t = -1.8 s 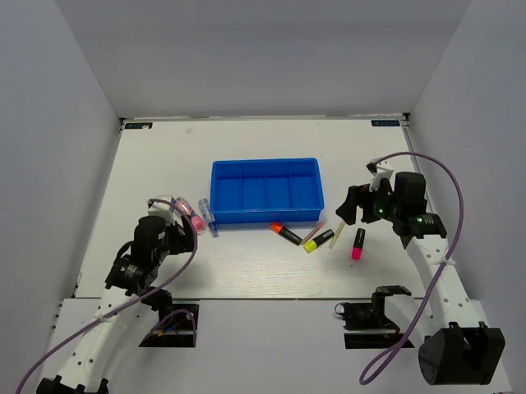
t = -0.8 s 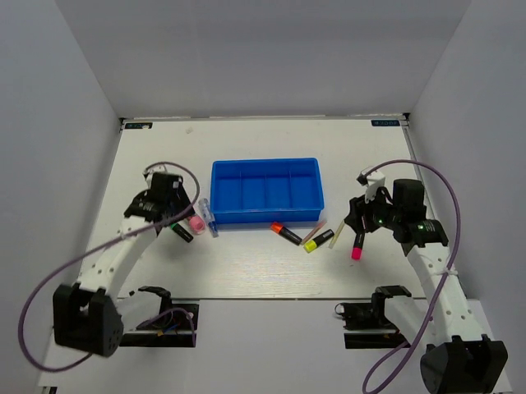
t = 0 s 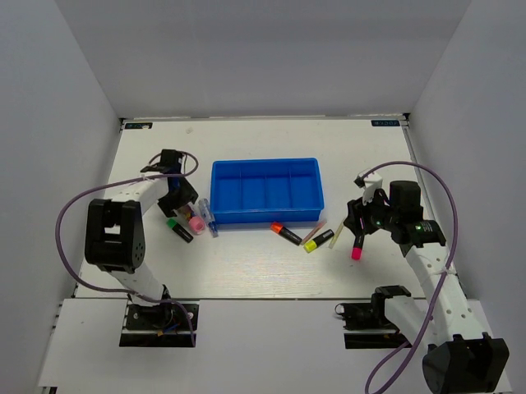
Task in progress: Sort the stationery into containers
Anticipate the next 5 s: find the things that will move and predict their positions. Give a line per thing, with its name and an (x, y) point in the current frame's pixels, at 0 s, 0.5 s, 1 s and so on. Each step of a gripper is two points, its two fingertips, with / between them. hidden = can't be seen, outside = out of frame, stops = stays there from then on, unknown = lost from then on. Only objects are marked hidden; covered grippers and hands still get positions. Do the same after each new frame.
pink-capped tube: (190, 215) (190, 214) (195, 176) (213, 180) (230, 193) (232, 194) stops
clear bottle with blue tip: (208, 218) (208, 218) (208, 218) (208, 218) (208, 218) (208, 218) (208, 218) (209, 218) (203, 223) (198, 205) (233, 179)
robot's left gripper: (176, 214)/(192, 203) (179, 215)/(191, 207) (185, 168)/(200, 163) (224, 173)/(238, 172) (222, 181)/(240, 182) (217, 185)/(217, 185) (185, 212)/(204, 203) (190, 215)/(207, 206) (192, 218)/(203, 212) (181, 193)/(189, 189) (235, 163)/(243, 160)
robot's right gripper: (344, 222)/(357, 214) (343, 223)/(360, 213) (349, 220)/(349, 220) (348, 221)/(351, 219) (344, 224)/(355, 217) (349, 222)/(349, 222) (347, 223)/(347, 223) (347, 223)/(347, 223) (347, 223)/(347, 223) (345, 226)/(347, 225) (340, 231)/(347, 226)

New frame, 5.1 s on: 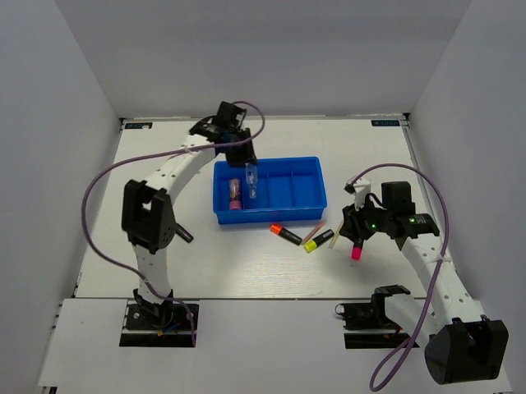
clear bottle with blue tip: (251, 181) (251, 191) stops
pale yellow stick: (337, 233) (337, 233) (337, 233) (337, 233) hidden (337, 233) hidden hidden (353, 238) stops
robot's left gripper: (248, 165)/(257, 163) (252, 176)/(261, 176) (242, 179)/(263, 180) (175, 207)/(202, 200) (162, 235)/(187, 223) (163, 235)/(187, 222) (165, 239)/(187, 225) (168, 241)/(190, 225) (168, 242)/(190, 227) (168, 244)/(190, 229) (171, 245)/(188, 232)
robot's right gripper: (340, 231)/(347, 226) (339, 232)/(348, 225) (339, 233)/(345, 228) (335, 261)/(331, 246) (327, 246)/(322, 232) (323, 239)/(318, 227) (323, 241)/(317, 232) (324, 243)/(317, 233) (329, 252)/(321, 243) (325, 249)/(322, 243) (326, 257)/(324, 252)

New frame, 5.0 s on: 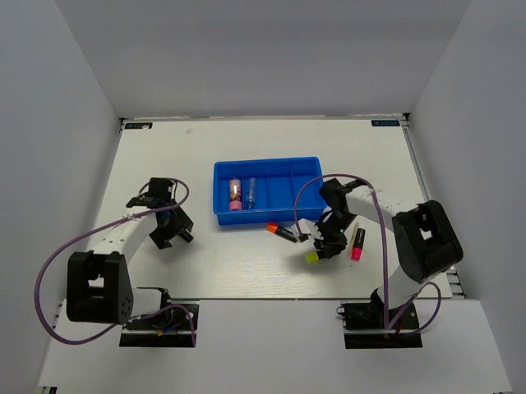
green-capped highlighter: (180, 231) (180, 230) (181, 230) (181, 230) (186, 214) (220, 187) (275, 165) (281, 183) (283, 190) stops
yellow-capped highlighter: (322, 254) (306, 215) (290, 176) (283, 168) (284, 177) (274, 195) stops
robot's left gripper: (170, 244)/(188, 231) (173, 241)/(187, 231) (179, 234)/(185, 230) (179, 234)/(185, 230) (177, 225)/(184, 221) (219, 188)/(226, 186) (272, 167)/(279, 166) (272, 183)/(290, 181) (279, 194)/(284, 194) (273, 229)/(290, 227) (278, 232)/(293, 226)
robot's right gripper: (326, 256)/(324, 251) (303, 216)/(303, 210) (283, 155)/(288, 152) (281, 170)/(286, 169) (281, 184)/(287, 183) (275, 188)/(293, 184) (316, 196)/(330, 188) (333, 201)/(344, 197) (342, 213)/(344, 211) (350, 222)/(355, 218) (357, 229)/(362, 226)

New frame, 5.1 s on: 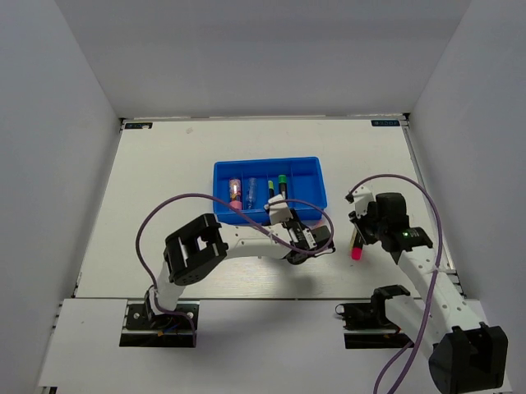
blue divided tray: (270, 190) (270, 190) (270, 190) (269, 181) (269, 180) (269, 180) (269, 180) (269, 180) (269, 181) (269, 185) (261, 191)
green-capped highlighter: (283, 190) (283, 190) (283, 190) (280, 178) (280, 177) (280, 177) hidden hidden hidden hidden (283, 188)
yellow-capped highlighter: (271, 194) (271, 194) (271, 194) (271, 184) (271, 183) (271, 183) hidden hidden hidden hidden hidden
orange-capped highlighter: hidden (283, 232) (283, 232) (269, 236) (261, 245) hidden hidden hidden hidden hidden hidden
robot's left gripper: (277, 233)/(292, 225) (277, 235)/(291, 227) (280, 233)/(293, 225) (263, 245)/(268, 243) (255, 256)/(258, 255) (268, 214)/(271, 213) (285, 177)/(288, 176) (271, 185)/(287, 179) (278, 184)/(286, 182) (278, 202)/(278, 202) (269, 203)/(282, 202)

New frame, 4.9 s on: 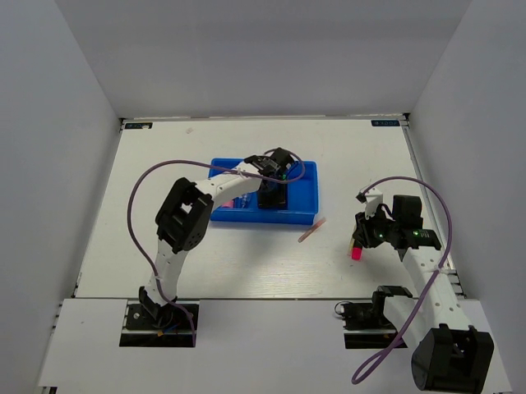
pink-capped highlighter: (358, 244) (358, 244) (358, 244) (358, 244) (358, 245) (360, 245) (361, 246) (365, 243) (363, 238) (342, 221) (297, 190)
pale yellow stick: (353, 238) (353, 238) (353, 238) (353, 238) (353, 238) (342, 235) (331, 232) (326, 231) stops
robot's left gripper: (269, 209)/(279, 209) (284, 171)/(296, 169) (234, 189)/(259, 189) (171, 223)/(196, 217) (170, 240)/(194, 233) (172, 240)/(196, 232) (173, 241)/(197, 233) (173, 243)/(197, 235) (173, 243)/(197, 235) (177, 241)/(200, 234) (182, 238)/(205, 231)
robot's right gripper: (354, 235)/(358, 232) (353, 236)/(358, 233) (361, 224)/(370, 223) (359, 238)/(365, 238) (359, 241)/(365, 242) (356, 242)/(365, 243) (357, 242)/(366, 243) (364, 237)/(371, 236) (363, 236)/(369, 235) (337, 207)/(342, 206) (278, 170)/(282, 170)

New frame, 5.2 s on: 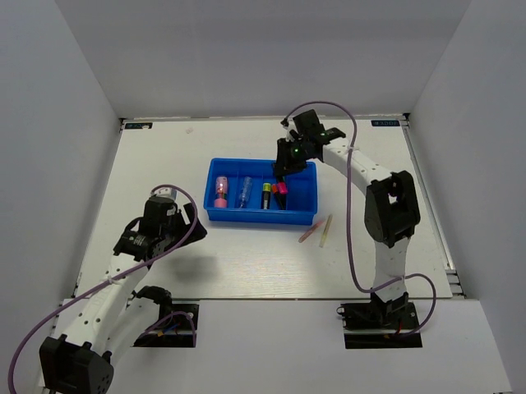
pink-capped highlighter: (279, 179) (277, 184) (274, 189) (270, 195) stops
pale yellow stick: (325, 231) (325, 231) (325, 231) (325, 231) hidden hidden hidden hidden hidden (308, 198) (304, 170)
robot's left gripper: (183, 239)/(205, 231) (185, 238)/(207, 230) (196, 235)/(196, 235) (191, 240)/(207, 236) stops
robot's right gripper: (274, 174)/(280, 174) (268, 180)/(278, 179) (278, 193)/(278, 193) (332, 258)/(329, 255) (330, 247)/(325, 243) (326, 238)/(321, 233) (328, 237)/(323, 233) (327, 237)/(327, 237) (323, 246)/(323, 246) (303, 191)/(303, 191) (301, 160)/(301, 160)

